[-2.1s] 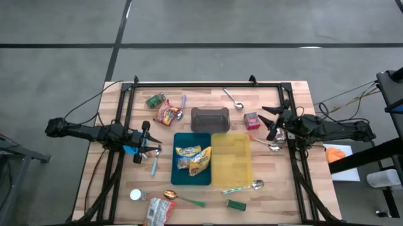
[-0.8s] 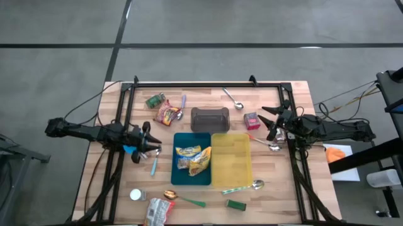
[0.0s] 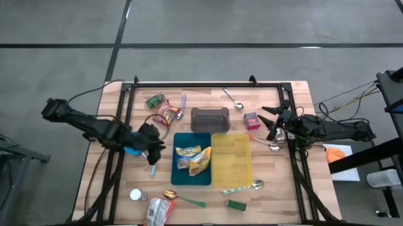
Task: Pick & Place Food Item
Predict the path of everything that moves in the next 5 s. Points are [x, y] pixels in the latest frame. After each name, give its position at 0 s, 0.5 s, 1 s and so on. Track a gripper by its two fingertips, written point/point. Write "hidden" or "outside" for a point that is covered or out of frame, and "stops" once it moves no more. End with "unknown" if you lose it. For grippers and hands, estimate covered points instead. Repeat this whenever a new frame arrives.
robot's left gripper: [165, 143]/[166, 147] [166, 154]/[169, 158] [168, 174]/[174, 183] [168, 191]/[175, 203] [166, 193]/[172, 205] [166, 196]/[170, 208] [170, 196]/[174, 209] [171, 197]/[174, 209] [171, 197]/[174, 209] [170, 197]/[173, 208] [171, 201]/[172, 204]

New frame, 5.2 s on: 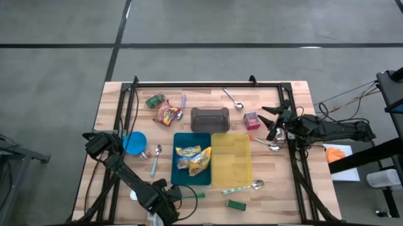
silver and red snack bag: [159, 214] [159, 213] [161, 210] [167, 202] [177, 186] [184, 174] [187, 171] stops
yellow snack bag: [200, 162] [200, 162] [200, 162] [200, 162] [200, 162] [200, 162] [201, 166] [202, 170] stops
robot's left gripper: [171, 202]/[171, 203] [171, 202]/[171, 202] [174, 199]/[174, 200] [180, 193]/[180, 193] [185, 178]/[185, 178] [188, 159]/[188, 159] [189, 165]/[189, 165] [188, 163]/[191, 169] [189, 159]/[194, 173] [188, 145]/[195, 160] [183, 110]/[191, 123]

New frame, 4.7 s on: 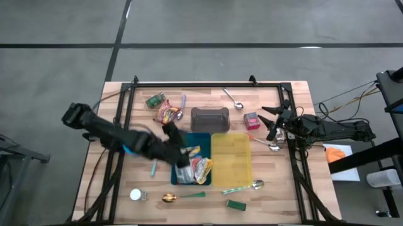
red and yellow snack bag: [167, 113] [167, 113] [167, 113] [167, 113] [167, 113] [167, 113] [167, 114] [168, 114] [170, 114] [173, 113] [177, 117]
robot's left gripper: [188, 131]/[195, 146] [180, 112]/[187, 124] [175, 101]/[182, 113] [176, 99]/[181, 111] [176, 102]/[180, 113] [177, 104]/[180, 115] [174, 107]/[177, 115] [176, 110]/[177, 111] [177, 110]/[177, 110] [179, 106]/[179, 106] [180, 108]/[180, 108]

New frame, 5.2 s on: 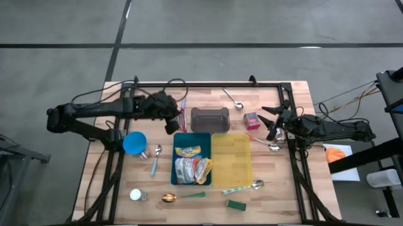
red and yellow snack bag: [179, 120] [186, 129] [186, 132] [187, 134] stops
robot's left gripper: [181, 112]/[181, 112] [186, 118]/[186, 118] [190, 124]/[190, 124] [191, 130]/[191, 130] [191, 129]/[194, 133] [189, 123]/[197, 135] [187, 117]/[194, 130] [185, 106]/[191, 119] [174, 99]/[181, 110] [165, 95]/[173, 105] [163, 90]/[172, 100]

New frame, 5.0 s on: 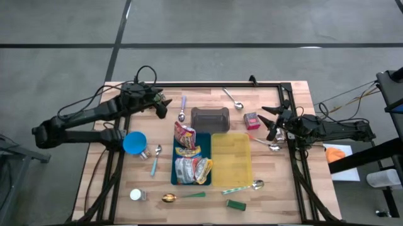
robot's left gripper: [163, 90]/[172, 100] [160, 89]/[169, 98] [159, 105]/[168, 112] [156, 124]/[165, 133] [147, 142]/[158, 149] [144, 151]/[156, 158] [144, 153]/[156, 160] [143, 153]/[155, 161] [144, 153]/[157, 159] [146, 151]/[160, 153] [145, 153]/[158, 152]

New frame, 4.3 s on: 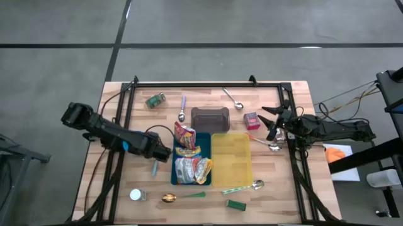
robot's left gripper: [146, 151]/[159, 155] [144, 153]/[158, 153] [145, 154]/[159, 153] [147, 154]/[156, 154] [148, 154]/[156, 154] [148, 154]/[156, 154] [148, 154]/[156, 154] [149, 154]/[157, 153] [149, 154]/[157, 153] [150, 149]/[158, 149] [156, 130]/[163, 132]

